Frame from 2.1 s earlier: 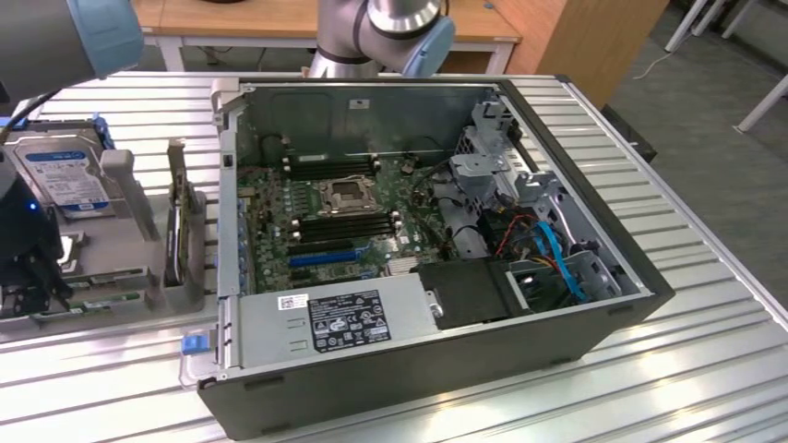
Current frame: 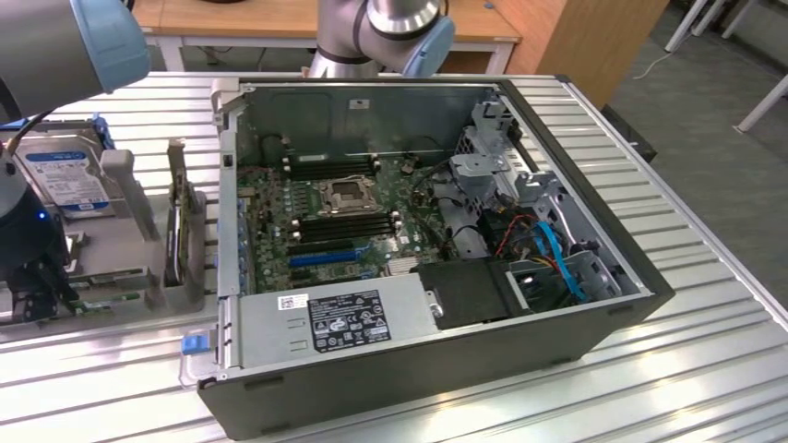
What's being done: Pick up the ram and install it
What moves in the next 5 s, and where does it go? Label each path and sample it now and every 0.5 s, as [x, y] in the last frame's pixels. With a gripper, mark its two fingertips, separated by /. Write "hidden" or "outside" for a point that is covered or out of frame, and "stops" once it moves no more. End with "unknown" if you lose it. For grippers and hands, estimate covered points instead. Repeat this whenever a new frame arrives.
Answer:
black robot gripper: [67, 316]/[73, 299] [66, 316]/[72, 299] [66, 316]/[72, 299] [65, 316]/[71, 299] [65, 314]/[70, 301] [65, 313]/[69, 304] [65, 311]/[68, 305] [65, 310]/[68, 305] [65, 310]/[68, 305] [62, 306]/[64, 301] [55, 299]/[58, 294]

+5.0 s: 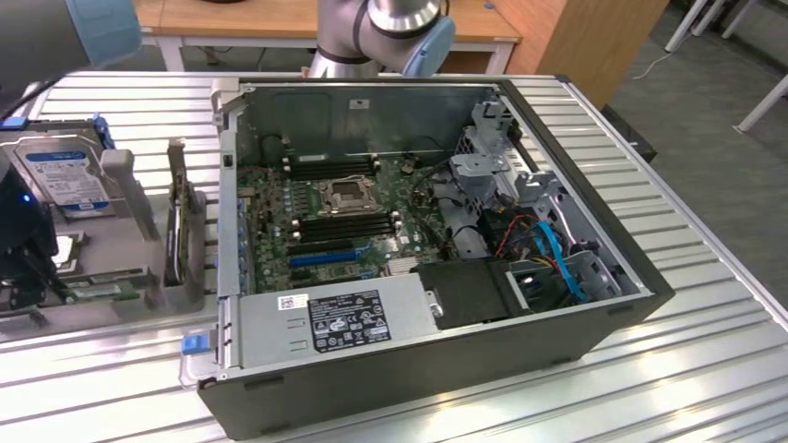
green RAM stick: [60, 298] [51, 285] [42, 272] [33, 259] [23, 245] [11, 229] [5, 214] [2, 196] [0, 177] [21, 175] [41, 172]
black robot gripper: [55, 299]/[58, 294] [46, 286]/[48, 281] [36, 274]/[39, 269] [27, 261]/[29, 256] [16, 247]/[18, 242] [4, 231]/[6, 226] outside outside outside outside outside

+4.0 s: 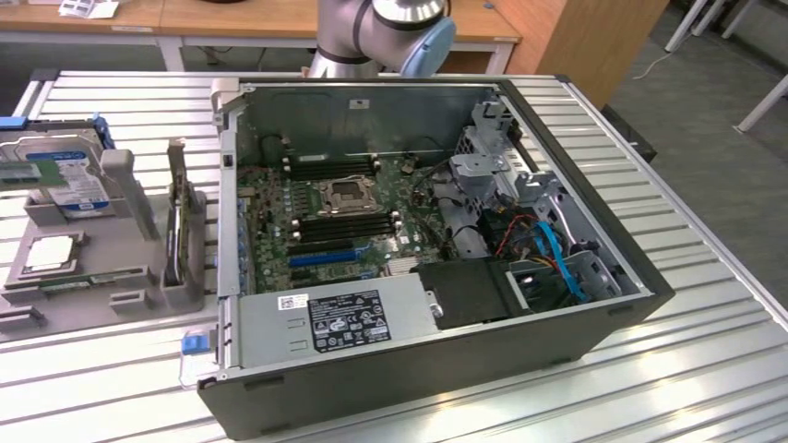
green RAM stick: [0, 177] [21, 175] [41, 172] [62, 170] [83, 167] [108, 164] [137, 162] [165, 159] [169, 156] [172, 153] [183, 148]
black robot gripper: outside outside outside outside [80, 171]/[84, 165] [98, 169]/[101, 163] [127, 166]/[130, 160] [156, 164]/[159, 158] [160, 160]/[163, 154] [165, 156]/[167, 150] [176, 152]/[178, 146]

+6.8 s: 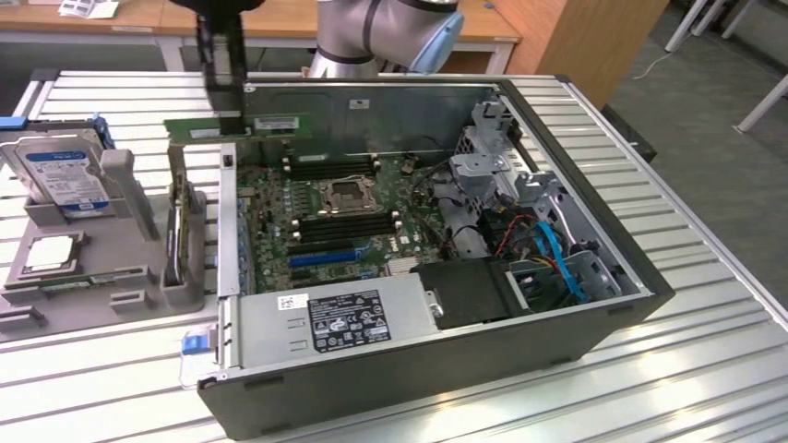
green RAM stick: [239, 128] [262, 127] [285, 126] [307, 125] [322, 121] [337, 117] [349, 112] [347, 103] stops
black robot gripper: [232, 132]/[234, 127] [256, 130]/[258, 125] [281, 129]/[282, 124] [304, 127]/[305, 122] [319, 123]/[320, 118] [335, 119]/[335, 114] [347, 114]/[347, 109] [345, 105]/[345, 100] stops

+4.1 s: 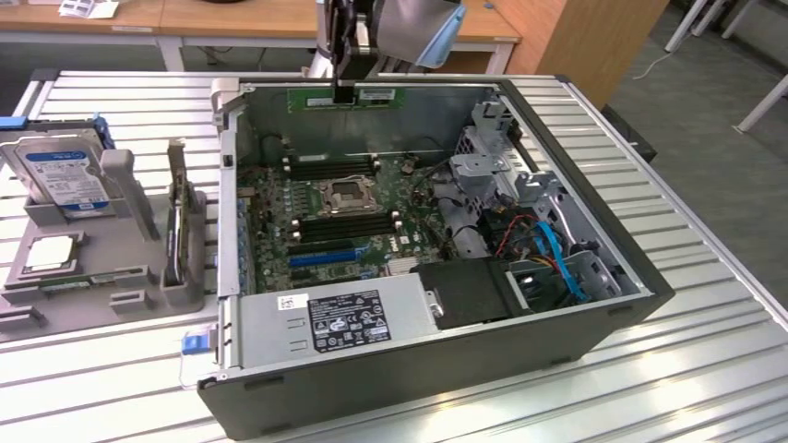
green RAM stick: [346, 100] [346, 100] [346, 100] [347, 100] [347, 101] [347, 103] [347, 107] [346, 111] [346, 116] [346, 120] [345, 126]
black robot gripper: [343, 102]/[343, 97] [343, 101]/[343, 96] [344, 101]/[344, 96] [344, 101]/[344, 97] [344, 102]/[344, 97] [345, 104]/[345, 99] [344, 108]/[344, 103] [344, 112]/[344, 108] [344, 117]/[344, 112] [343, 122]/[343, 117] [343, 127]/[343, 123]

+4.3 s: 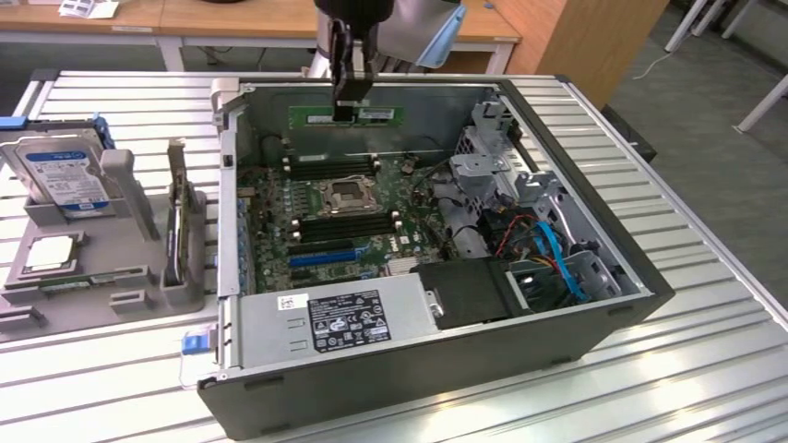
green RAM stick: [346, 118] [346, 124] [345, 129] [345, 134] [344, 140] [344, 146] [343, 151] [343, 157] [342, 162] [342, 167] [342, 173]
black robot gripper: [343, 119]/[343, 114] [343, 125]/[343, 120] [343, 131]/[343, 126] [342, 137]/[342, 132] [342, 142]/[342, 137] [341, 148]/[341, 143] [341, 154]/[341, 149] [340, 159]/[340, 154] [340, 165]/[340, 160] [339, 170]/[339, 165] [339, 175]/[339, 170]

